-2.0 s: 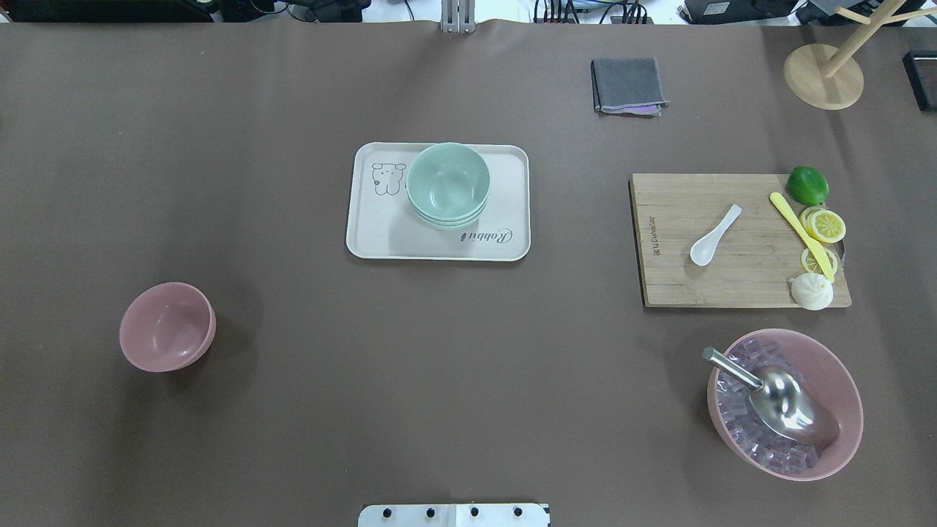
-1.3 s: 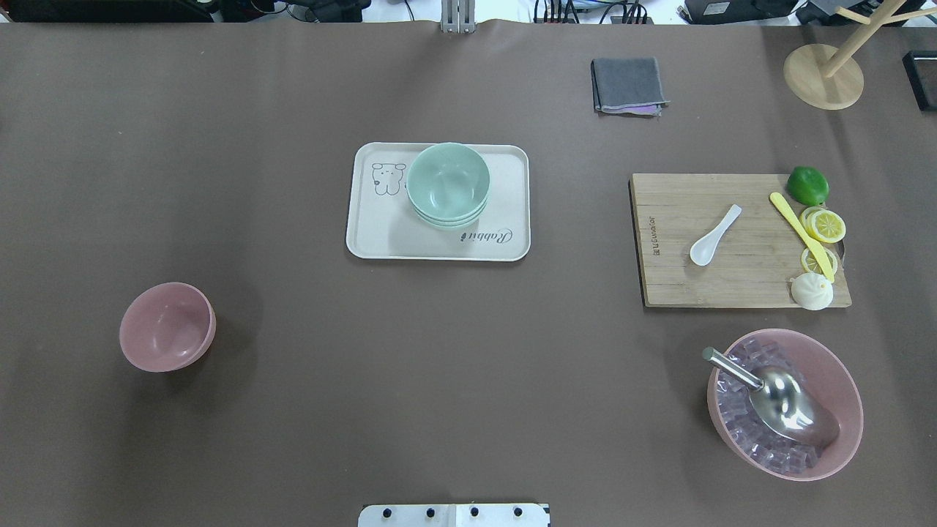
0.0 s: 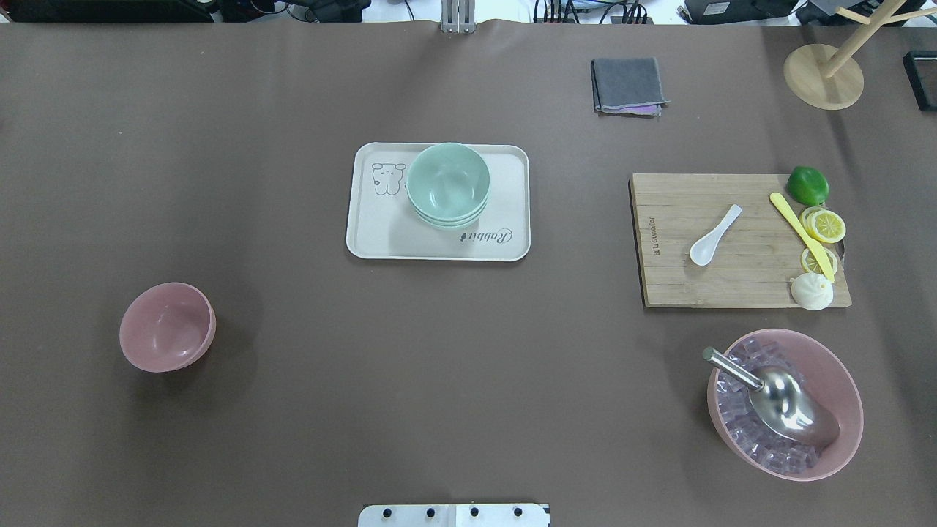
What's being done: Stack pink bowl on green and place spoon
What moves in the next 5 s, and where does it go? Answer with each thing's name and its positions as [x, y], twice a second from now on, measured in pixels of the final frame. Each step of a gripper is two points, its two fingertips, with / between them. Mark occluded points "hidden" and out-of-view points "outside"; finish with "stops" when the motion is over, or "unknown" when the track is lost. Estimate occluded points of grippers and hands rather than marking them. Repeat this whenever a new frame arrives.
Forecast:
small pink bowl: [167, 326] [167, 326] [167, 326] [167, 326] [167, 326] [167, 326] [178, 324] [213, 296] [310, 236] [414, 178] [451, 160]
robot's left gripper: outside outside [15, 202]/[61, 219] [84, 265]/[133, 284] [115, 294]/[155, 311] [132, 305]/[150, 313] [145, 306]/[151, 309] [170, 289]/[171, 290] [270, 221]/[272, 222] [375, 168]/[377, 168] [416, 149]/[418, 149]
robot's right gripper: outside outside [872, 205]/[928, 206] [851, 213]/[910, 212] stops

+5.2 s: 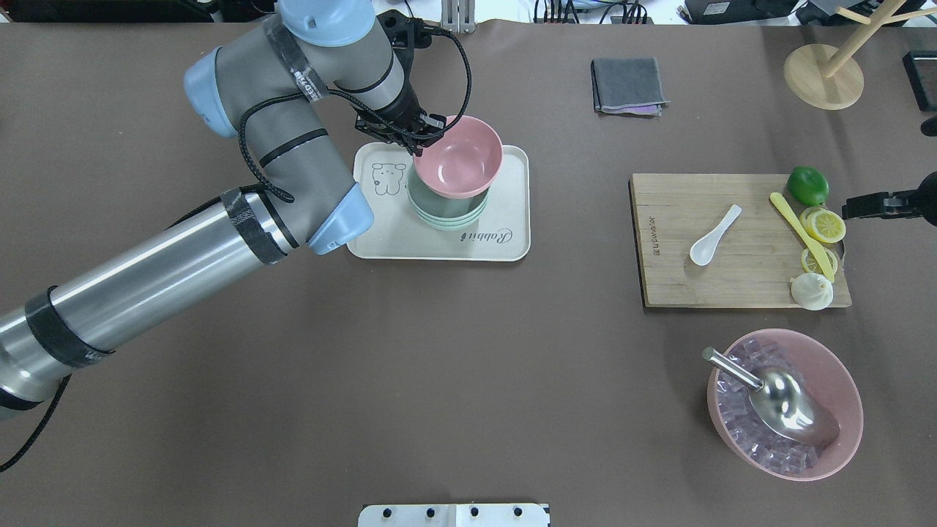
small pink bowl: [458, 157] [450, 163] [449, 170] [452, 179] stops
robot's left gripper: [417, 150]/[419, 151] [410, 156]/[412, 156] [408, 163]/[410, 163] [413, 172]/[415, 172] [412, 173]/[414, 173] [403, 174]/[421, 177] [321, 137]/[371, 147] [117, 92]/[160, 115] outside outside outside
robot's right gripper: [848, 212]/[907, 211] [848, 212]/[907, 211] [848, 212]/[907, 211] [848, 212]/[907, 211] [848, 212]/[907, 210] [847, 212]/[906, 210] [822, 195]/[880, 200] [756, 188]/[811, 204] [710, 203]/[761, 222] [712, 210]/[748, 228] [716, 215]/[741, 227]

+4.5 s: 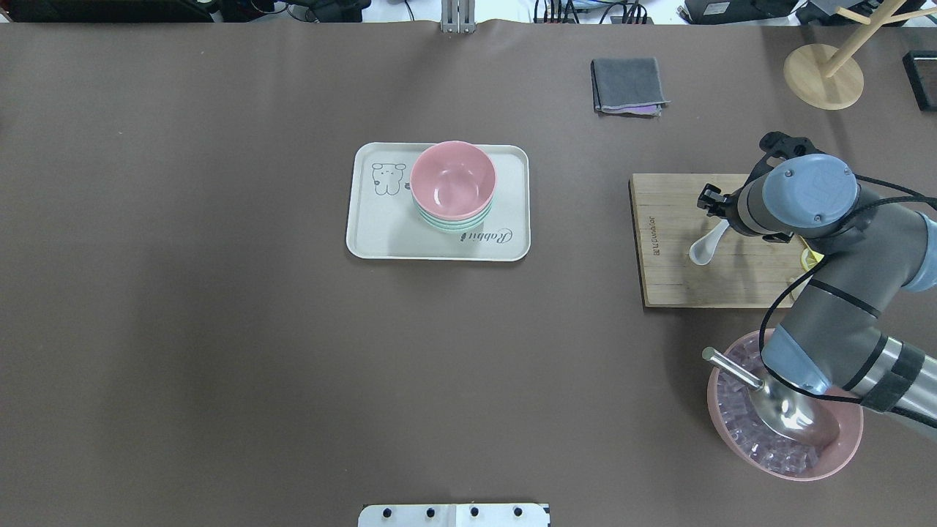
white ceramic spoon: [713, 237] [713, 237] [710, 235] [693, 220] [647, 181] hidden hidden hidden hidden hidden hidden
robot's right gripper: [712, 210]/[748, 228] [716, 214]/[741, 227] [717, 215]/[731, 222] [703, 197]/[712, 202] [651, 154]/[660, 159] [574, 126]/[582, 132] [501, 125]/[508, 131] [478, 153]/[485, 159] [474, 163]/[482, 169] [476, 156]/[490, 166] [466, 127]/[513, 152]

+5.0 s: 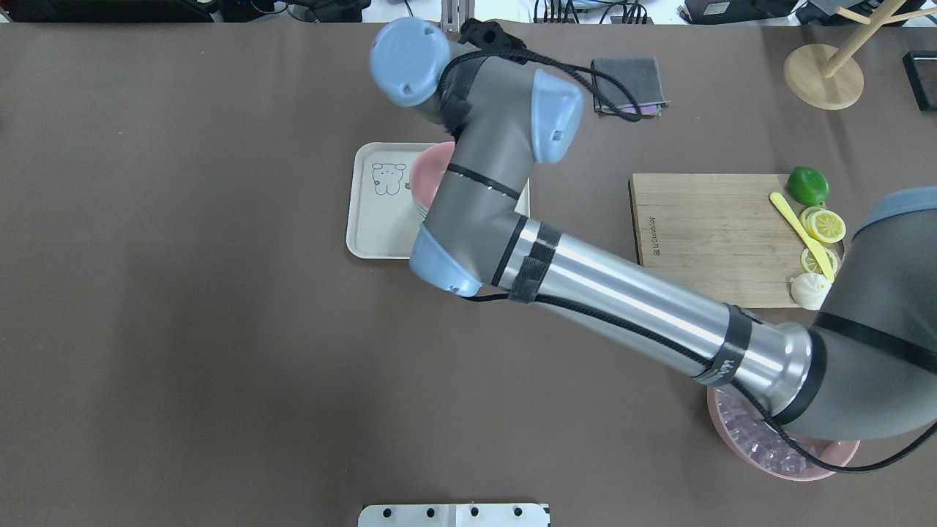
robot's right gripper: [472, 123]/[519, 147] [568, 89]/[625, 101] [693, 81]/[756, 80] [834, 95]/[899, 84] outside outside outside outside outside outside outside

